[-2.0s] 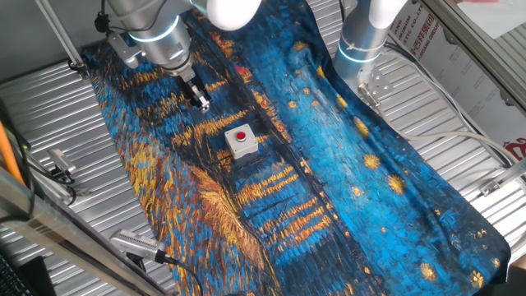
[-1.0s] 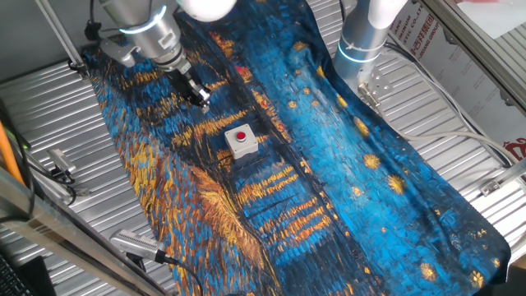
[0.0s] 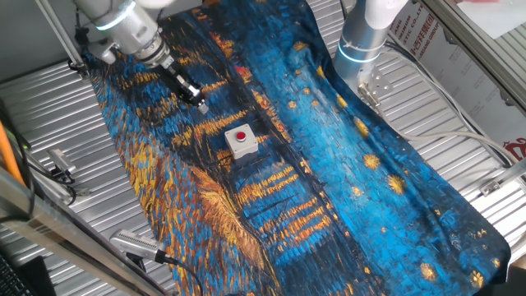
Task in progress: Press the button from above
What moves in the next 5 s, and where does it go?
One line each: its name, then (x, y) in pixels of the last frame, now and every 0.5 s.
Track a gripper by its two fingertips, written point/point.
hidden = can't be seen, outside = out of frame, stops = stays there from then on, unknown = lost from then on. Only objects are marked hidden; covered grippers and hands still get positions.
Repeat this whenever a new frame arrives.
gripper: (204, 110)/(204, 110) (205, 110)/(205, 110) (209, 108)/(209, 108) (224, 111)/(224, 111) (228, 122)/(228, 122) (235, 127)/(235, 127) (236, 127)/(236, 127) (236, 126)/(236, 126) (235, 129)/(235, 129) (234, 136)/(234, 136) (238, 123)/(238, 123)

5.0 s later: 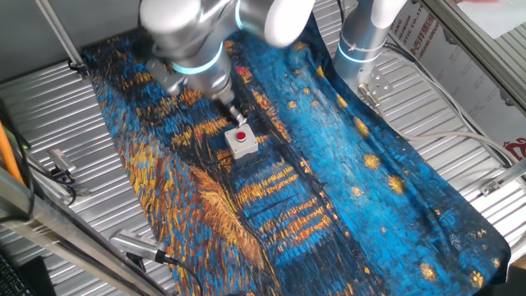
gripper: (238, 123)/(238, 123) (240, 117)/(240, 117) (240, 122)/(240, 122) (240, 126)/(240, 126) (240, 128)/(240, 128) (240, 132)/(240, 132) stops

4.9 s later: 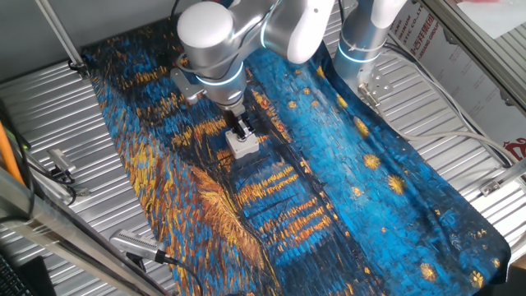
gripper: (242, 136)/(242, 136) (242, 134)/(242, 134) (244, 130)/(244, 130) (245, 127)/(245, 127) (245, 122)/(245, 122) (247, 108)/(247, 108) (250, 99)/(250, 99) (252, 99)/(250, 97) stops

